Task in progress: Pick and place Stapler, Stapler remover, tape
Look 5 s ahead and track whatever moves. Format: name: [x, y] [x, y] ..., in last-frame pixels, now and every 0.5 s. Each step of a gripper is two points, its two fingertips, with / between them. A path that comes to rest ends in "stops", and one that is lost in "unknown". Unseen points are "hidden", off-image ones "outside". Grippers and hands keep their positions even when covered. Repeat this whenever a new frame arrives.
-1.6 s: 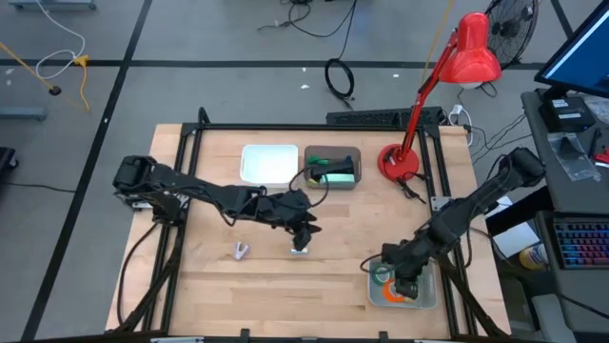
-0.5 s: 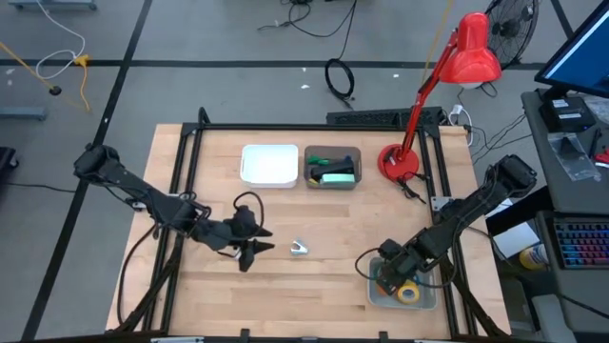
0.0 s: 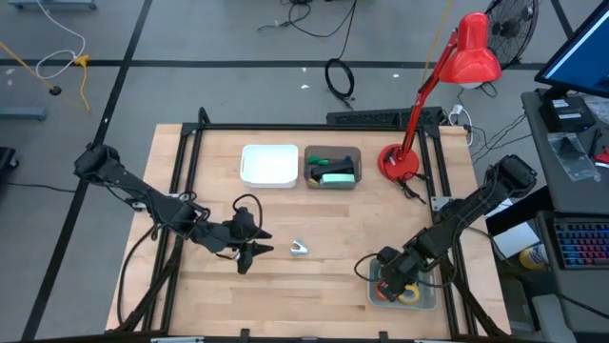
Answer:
robot's left gripper: [272, 238]/[274, 249] [272, 238]/[274, 249] [272, 238]/[274, 249] [237, 231]/[246, 235] [234, 237]/[243, 239] [232, 241]/[242, 242] [231, 244]/[241, 244] [230, 244]/[240, 244] [226, 241]/[236, 242] [227, 244]/[237, 245] [230, 245]/[235, 245]
robot's right gripper: [393, 292]/[398, 288] [392, 295]/[395, 292] [355, 263]/[354, 259] [348, 248]/[347, 243] [352, 236]/[352, 231] [377, 214]/[377, 209] [382, 222]/[382, 218] [387, 219]/[386, 215] stops

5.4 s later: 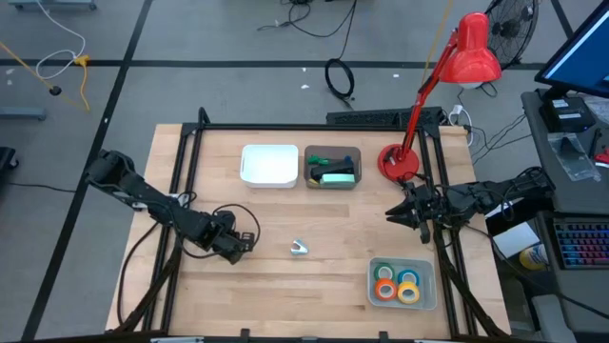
white staple remover: hidden hidden [269, 191] [276, 168] [279, 151] hidden hidden [287, 161] stops
robot's left gripper: [235, 243]/[236, 243] [239, 243]/[239, 243] [259, 217]/[259, 217] [270, 159]/[270, 159] [275, 153]/[275, 153] [280, 157]/[280, 157] [282, 161]/[282, 161] [282, 159]/[285, 159] [284, 152]/[290, 154] [302, 206]/[303, 214] [303, 231]/[303, 239]

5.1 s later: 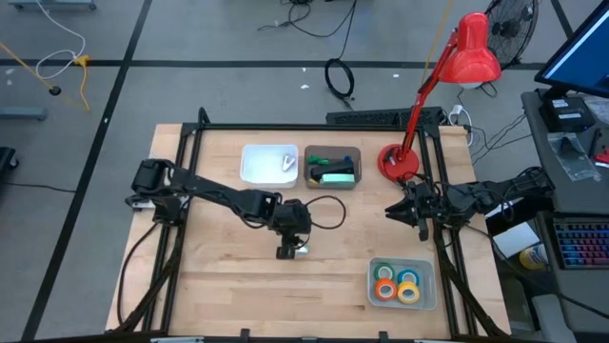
light blue staple remover: [300, 249] [300, 249] [300, 249] [301, 248] [302, 244] [302, 219] [265, 146] hidden hidden hidden hidden
robot's left gripper: [303, 234]/[303, 242] [301, 234]/[300, 241] [299, 237]/[299, 244] [299, 242]/[299, 243] [299, 240]/[299, 240] [300, 217]/[300, 217] [263, 143]/[263, 143] [269, 142]/[269, 142] [269, 160]/[269, 160] stops

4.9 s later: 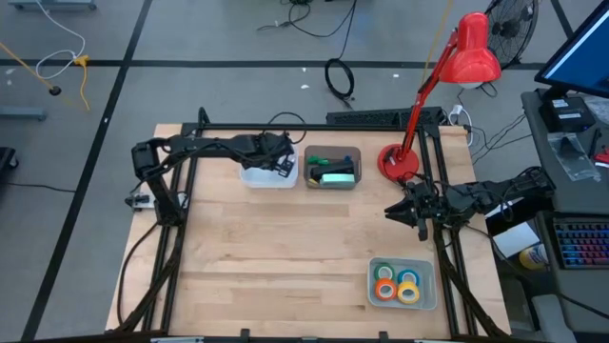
robot's left gripper: [271, 160]/[271, 160] [272, 161]/[272, 161] [269, 160]/[274, 163] [272, 174]/[277, 180] [269, 203]/[272, 211] [266, 216]/[269, 224] [242, 196]/[244, 203] [224, 189]/[225, 195] [234, 197]/[235, 204] stops

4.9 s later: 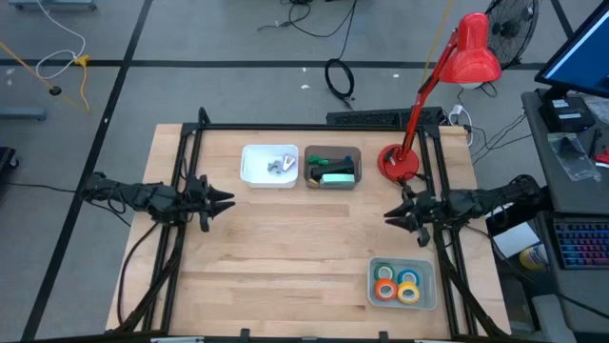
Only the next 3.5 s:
robot's left gripper: [234, 197]/[235, 204] [234, 196]/[235, 203] [237, 211]/[234, 220] stops

